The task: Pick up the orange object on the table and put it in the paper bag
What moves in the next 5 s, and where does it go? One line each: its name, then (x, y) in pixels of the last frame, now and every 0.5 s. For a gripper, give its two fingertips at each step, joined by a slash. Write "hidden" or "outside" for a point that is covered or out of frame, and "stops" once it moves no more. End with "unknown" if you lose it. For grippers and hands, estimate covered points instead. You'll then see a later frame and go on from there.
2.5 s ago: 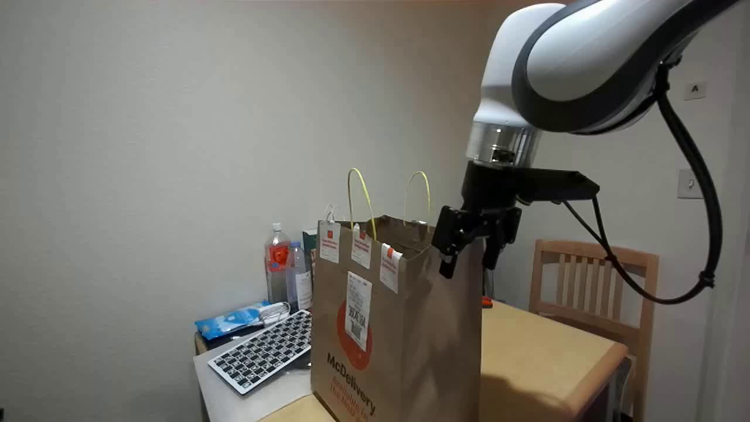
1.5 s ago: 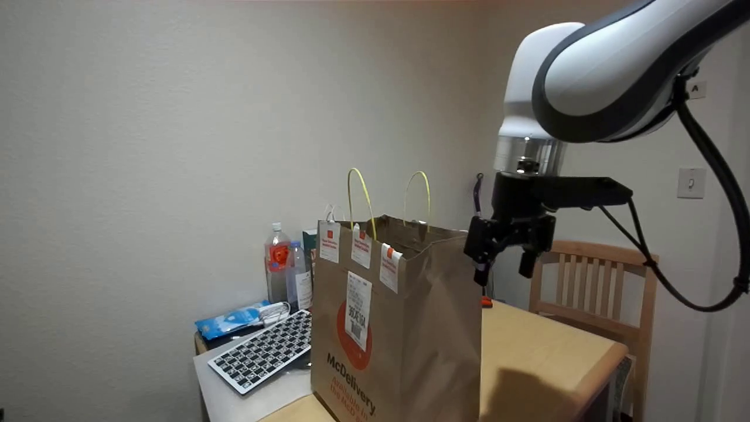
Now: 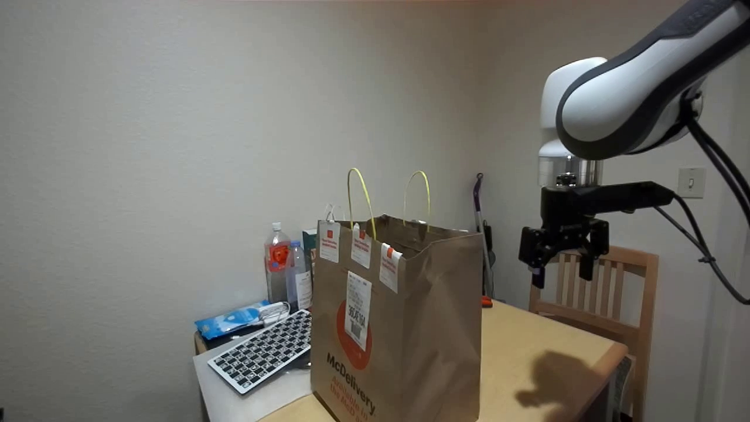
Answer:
gripper: (585, 279)/(541, 287) (564, 278)/(526, 286) (548, 277)/(511, 282) (518, 273)/(488, 277) (510, 274)/(481, 278) (505, 283)/(475, 284) (510, 294)/(482, 294) (507, 298)/(479, 299) (497, 305)/(471, 306) (486, 303)/(461, 304) (484, 305)/(459, 306)

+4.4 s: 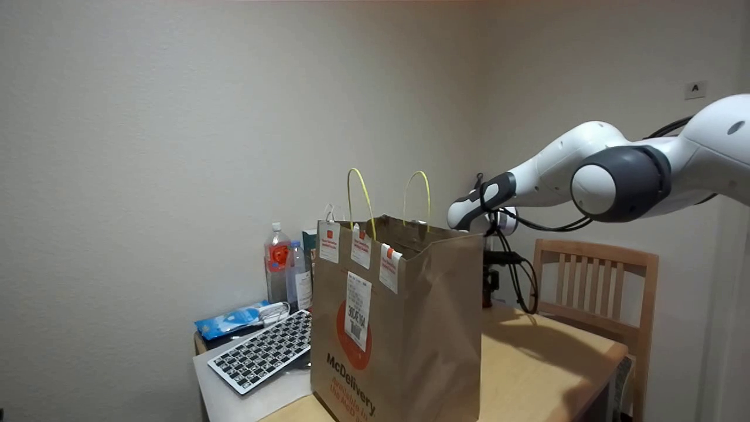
gripper: (487, 303)/(462, 305) (485, 304)/(460, 305) (484, 316)/(460, 316) (475, 309)/(450, 308) (477, 304)/(450, 305) (484, 308)/(457, 309) (486, 312)/(458, 311) (485, 318)/(457, 317) (483, 319)/(457, 318) (477, 319)/(464, 318) (476, 318)/(468, 317)

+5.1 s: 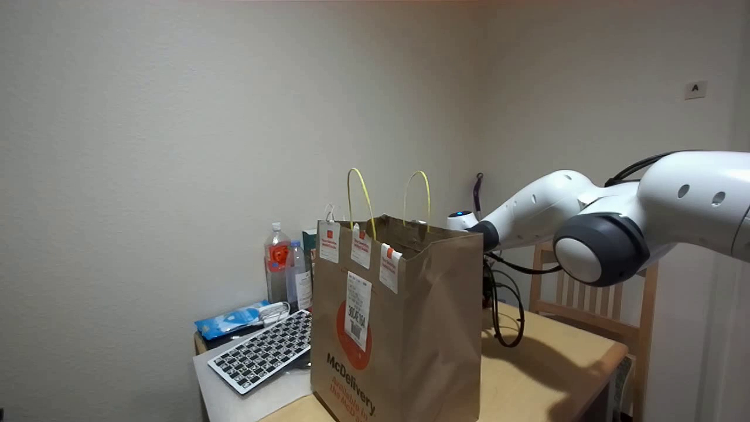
gripper: (478, 317)/(466, 317) (479, 313)/(458, 313) (481, 308)/(454, 307) (480, 315)/(453, 314) (473, 318)/(458, 317) (471, 317)/(459, 317) (469, 314)/(457, 314) (471, 313)/(454, 312) stops

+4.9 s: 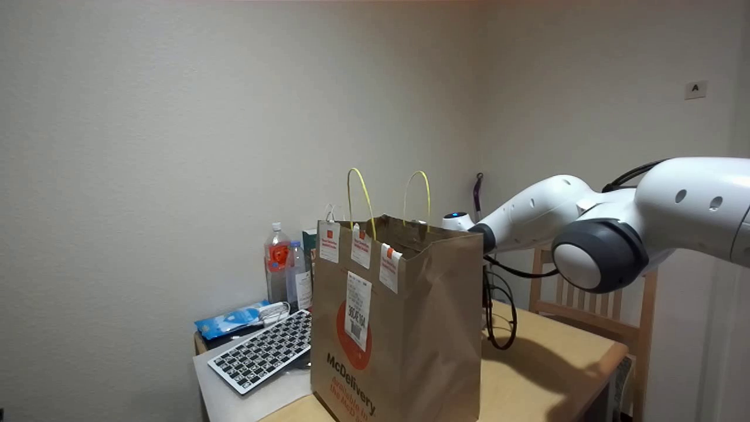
gripper: (478, 315)/(450, 314) (483, 312)/(456, 309) (477, 317)/(456, 314) (468, 318)/(461, 317) (464, 313)/(461, 312) (456, 290)/(452, 289) (456, 291)/(453, 291) (459, 298)/(455, 297) (468, 306)/(464, 305) (470, 312)/(466, 311) (471, 312)/(468, 311)

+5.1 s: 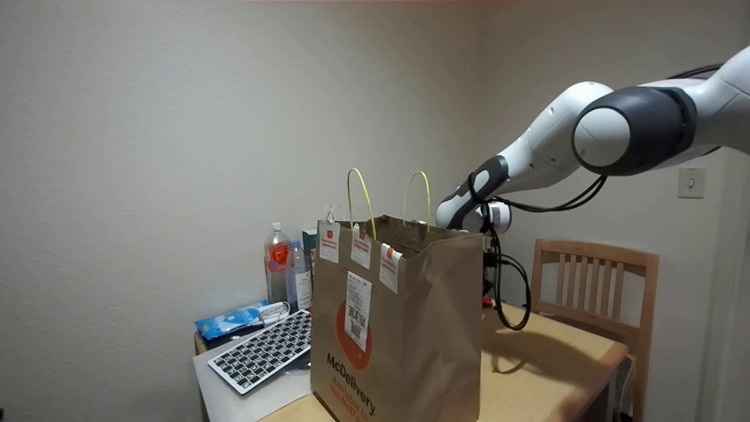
gripper: (471, 311)/(468, 311) (475, 312)/(464, 310) (482, 310)/(457, 307) (487, 312)/(456, 308) (500, 323)/(468, 320) (503, 328)/(470, 327) (519, 341)/(485, 344) (510, 340)/(477, 344) (506, 346)/(474, 349) (501, 351)/(475, 353) (489, 351)/(479, 351)

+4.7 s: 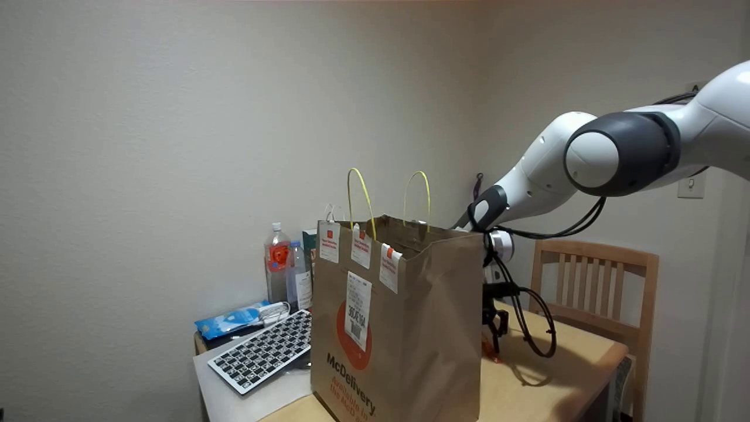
orange snack packet: (484, 348) (478, 348) (474, 345) (470, 332) hidden hidden hidden hidden (443, 219) (438, 211) (432, 202)
gripper: (497, 351)/(476, 353) (485, 351)/(481, 351) (482, 350)/(482, 350) (477, 330)/(477, 330) (479, 330)/(479, 330) (467, 294)/(467, 294) (470, 271)/(469, 272) (464, 265)/(464, 265) (452, 232)/(451, 232) (451, 232)/(450, 232) (442, 207)/(442, 207)

